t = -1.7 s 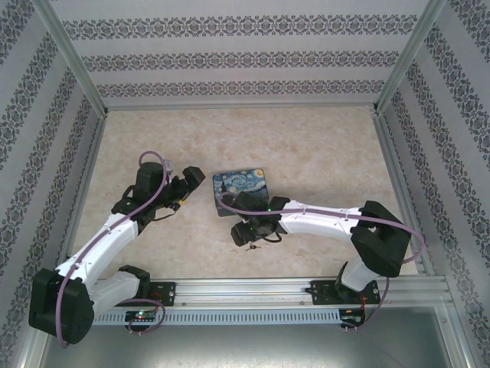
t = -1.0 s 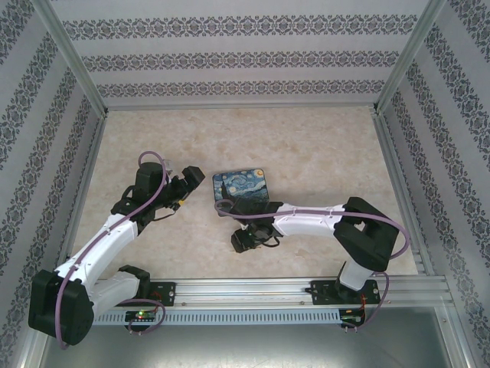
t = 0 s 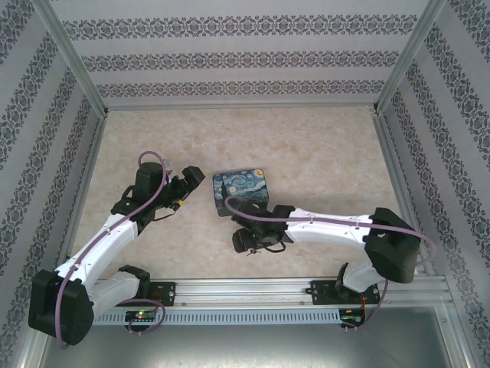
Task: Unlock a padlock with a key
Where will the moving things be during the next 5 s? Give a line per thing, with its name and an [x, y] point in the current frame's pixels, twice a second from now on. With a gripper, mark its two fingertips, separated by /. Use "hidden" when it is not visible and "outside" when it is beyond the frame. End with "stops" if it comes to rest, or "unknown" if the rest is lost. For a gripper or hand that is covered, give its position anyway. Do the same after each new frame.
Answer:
robot's left gripper: [188, 191]/[203, 175] [189, 193]/[205, 177] [189, 193]/[204, 176] [190, 190]/[204, 174] [190, 189]/[203, 172] [190, 188]/[203, 171] [188, 187]/[201, 171] [193, 190]/[202, 171] [212, 184]/[216, 165] [231, 162]/[230, 148] [237, 155]/[236, 145]
robot's right gripper: [238, 243]/[256, 238] [250, 239]/[266, 249] [249, 243]/[263, 253] [243, 245]/[255, 254] [249, 250]/[255, 254] [252, 250]/[252, 251] [256, 238]/[257, 238] [255, 214]/[255, 214] [252, 182]/[253, 182] [239, 164]/[240, 164] [238, 156]/[239, 156]

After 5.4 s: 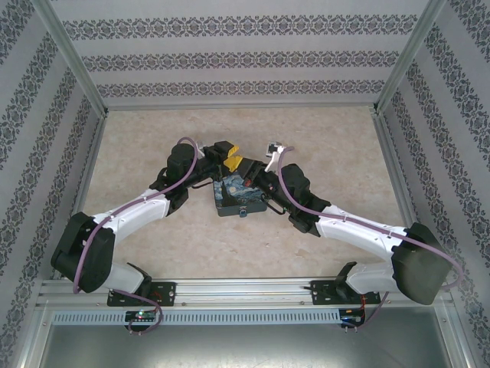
robot's left gripper: [239, 155]/[238, 146] [240, 154]/[239, 147] [239, 152]/[239, 148] [239, 151]/[239, 151] [241, 145]/[242, 145] [242, 151]/[242, 151] [244, 147]/[244, 147] [244, 140]/[244, 140] stops
robot's right gripper: [238, 156]/[239, 156] [239, 157]/[240, 157] [241, 157]/[241, 157] [242, 158]/[243, 158] [268, 160]/[279, 165] [269, 163]/[277, 170] [255, 152]/[259, 157] [249, 147]/[252, 150] [244, 147]/[246, 149] stops

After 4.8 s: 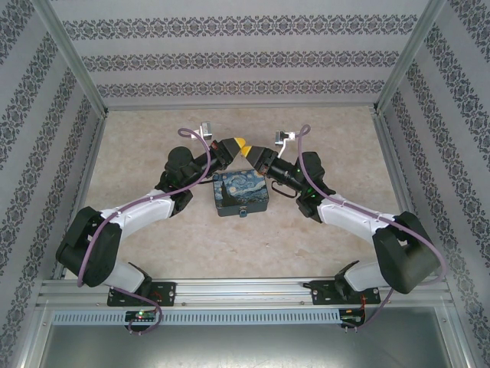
small keys on a ring: [243, 153] [243, 153] [243, 153] [248, 159] [254, 165] [253, 176] [249, 183] stops
Starry Night tin box: [240, 192] [240, 192] [240, 192] [240, 192] [240, 192] [240, 192] [240, 190] [241, 187] [242, 185] [244, 183] [247, 181]
robot's left gripper: [244, 140]/[244, 140] [243, 140]/[243, 140] [243, 141]/[243, 141] [233, 147]/[240, 142] [216, 192]/[230, 187] [224, 219]/[239, 217] [238, 214]/[253, 214] [234, 209]/[249, 212] [236, 206]/[251, 211] [246, 205]/[259, 210] [249, 202]/[262, 204]
robot's right gripper: [243, 147]/[244, 148] [242, 147]/[243, 149] [242, 148]/[242, 149] [252, 154]/[252, 154] [261, 159]/[261, 159] [253, 173]/[253, 174] stops

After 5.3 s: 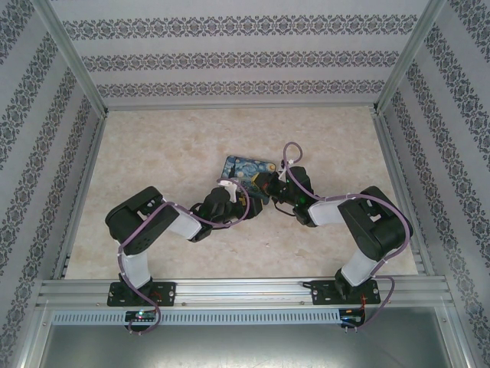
small keys on a ring: [251, 182] [251, 181] [250, 181] [250, 181] [250, 181] [250, 181] [251, 180] [258, 186] [264, 202] [266, 213] [263, 214]
robot's left gripper: [249, 200]/[262, 200] [248, 198]/[259, 196] [250, 201]/[260, 198] [252, 198]/[261, 195] [250, 199]/[256, 195] [249, 199]/[253, 197] stops
robot's right gripper: [253, 176]/[253, 177] [253, 176]/[253, 176] [253, 176]/[253, 176] [253, 176]/[253, 176] [254, 175]/[254, 176] [253, 175]/[254, 176] [253, 175]/[254, 176] [261, 179]/[262, 180] [268, 206]/[268, 206] [270, 208]/[270, 209] [265, 210]/[266, 211]

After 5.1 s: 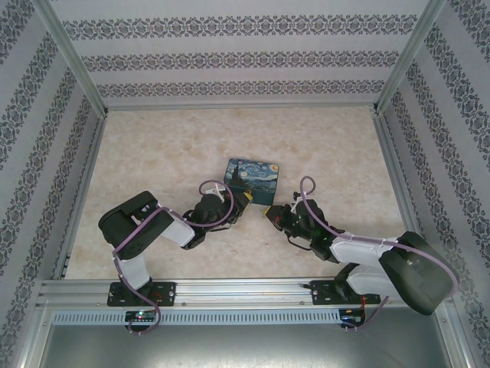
small keys on a ring: [263, 214] [261, 209] [258, 203] [256, 202] [256, 202] [256, 202] [257, 200] [259, 198] [259, 196] [259, 193] [256, 192]
robot's left gripper: [251, 197]/[251, 196] [252, 195]/[252, 194] [252, 195]/[252, 193] [252, 194]/[253, 193] [252, 194]/[253, 193] [253, 195]/[253, 194] [253, 194]/[253, 193] [254, 192]/[254, 191] [255, 190]/[255, 189] [256, 187]/[256, 186] [253, 186]/[253, 185]
robot's right gripper: [265, 209]/[265, 210] [264, 205]/[264, 205] [261, 200]/[261, 201] [261, 199]/[261, 199] [260, 199]/[261, 199] [260, 198]/[261, 198] [260, 198]/[260, 198] [262, 195]/[262, 195] [264, 191]/[264, 192] [262, 187]/[262, 187] [258, 185]/[258, 185]

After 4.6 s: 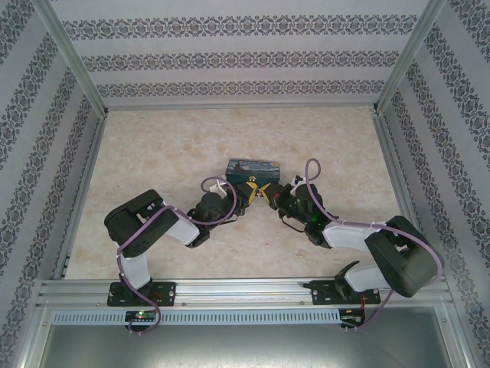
small keys on a ring: [259, 192] [256, 192] [256, 197] [258, 208] hidden hidden hidden hidden hidden hidden hidden
small blue padlock: [254, 186] [251, 187] [252, 194] [253, 203] hidden hidden hidden hidden hidden hidden [249, 206]
robot's left gripper: [256, 186]/[256, 185] [253, 187]/[253, 186] [255, 196]/[255, 195] [254, 202]/[254, 202] [254, 203]/[255, 202] [255, 204]/[256, 203] [255, 204]/[256, 204] [256, 205]/[256, 204] [255, 204]/[256, 204] [252, 211]/[254, 207] [241, 216]/[250, 205]
robot's right gripper: [262, 186]/[262, 187] [258, 186]/[258, 187] [257, 185]/[260, 193] [266, 189]/[272, 202] [257, 204]/[270, 205] [262, 214]/[270, 210] [260, 216]/[267, 212] [258, 211]/[262, 208] [256, 213]/[265, 207] [262, 212]/[279, 209] [255, 213]/[270, 216]

